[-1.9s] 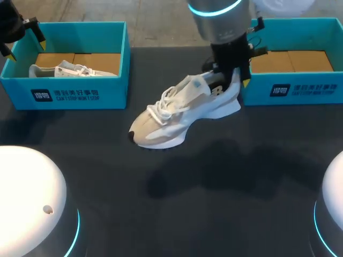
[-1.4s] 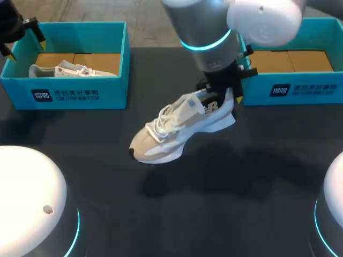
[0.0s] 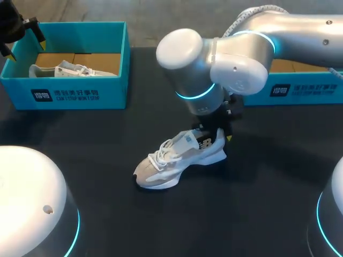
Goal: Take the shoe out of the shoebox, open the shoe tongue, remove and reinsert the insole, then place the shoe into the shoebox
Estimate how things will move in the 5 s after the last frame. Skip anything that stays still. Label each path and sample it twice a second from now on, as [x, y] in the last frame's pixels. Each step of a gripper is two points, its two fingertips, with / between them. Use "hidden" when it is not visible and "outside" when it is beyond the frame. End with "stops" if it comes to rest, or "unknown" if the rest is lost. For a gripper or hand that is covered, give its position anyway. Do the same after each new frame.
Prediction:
robot's right gripper: [224, 140]/[227, 139] [214, 139]/[234, 135] [209, 126]/[238, 118] [212, 120]/[237, 102] [216, 124]/[232, 99] [222, 124]/[230, 99] [229, 133]/[233, 107] [240, 144]/[238, 118] [250, 150]/[246, 124] [260, 153]/[255, 127] [256, 155]/[251, 129]

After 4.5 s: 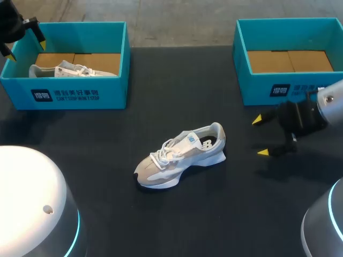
robot's right gripper: [260, 153]/[255, 127] [256, 155]/[251, 129] [256, 152]/[252, 128] [256, 153]/[253, 129] [257, 155]/[255, 130] [257, 155]/[255, 131] [257, 155]/[255, 130] [256, 156]/[253, 131] [243, 151]/[238, 128] [234, 147]/[227, 125] [228, 149]/[219, 127]

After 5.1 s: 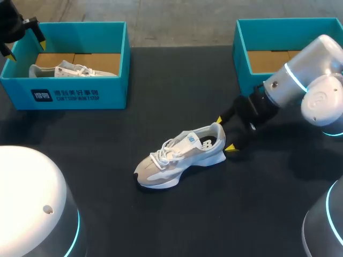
white and beige sneaker: [181, 157] [181, 157] [181, 157] [181, 157] [180, 156] [180, 155] [187, 154] [190, 156] [189, 158] stops
robot's right gripper: [227, 150]/[217, 128] [223, 152]/[213, 132] [219, 156]/[208, 136] [216, 158]/[205, 139] [213, 159]/[203, 139] [213, 158]/[204, 140] [221, 158]/[216, 139] [224, 164]/[221, 144] [222, 168]/[220, 148] stops

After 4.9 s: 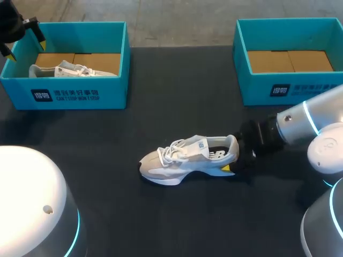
robot's left gripper: [42, 49]/[16, 59] [43, 48]/[17, 60] [48, 41]/[29, 59] [62, 48]/[55, 68] [84, 71]/[93, 89] [114, 92]/[126, 109] [144, 106]/[156, 123] [158, 104]/[167, 121] [159, 103]/[168, 121] [156, 101]/[169, 116] [148, 105]/[169, 113]

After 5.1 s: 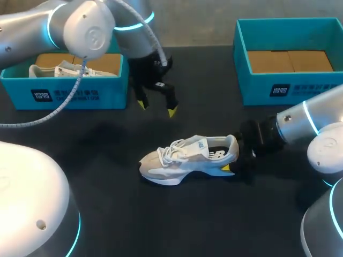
robot's left gripper: [148, 107]/[171, 114] [159, 117]/[188, 122] [172, 129]/[201, 134] [180, 137]/[210, 142] [183, 141]/[212, 147] [180, 144]/[208, 152] [173, 145]/[201, 153] [162, 146]/[190, 151] [171, 145]/[180, 147] [169, 146]/[170, 146] [155, 155]/[158, 155]

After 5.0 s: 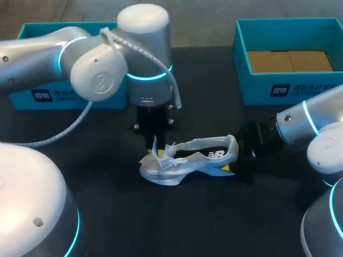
robot's left gripper: [155, 155]/[158, 155] [139, 161]/[161, 160] [137, 162]/[162, 160] [142, 146]/[170, 148] [149, 124]/[174, 132] [163, 103]/[180, 119] [185, 100]/[188, 112] [196, 120]/[196, 120] [204, 137]/[204, 137] [209, 141]/[209, 141] [209, 141]/[209, 141]

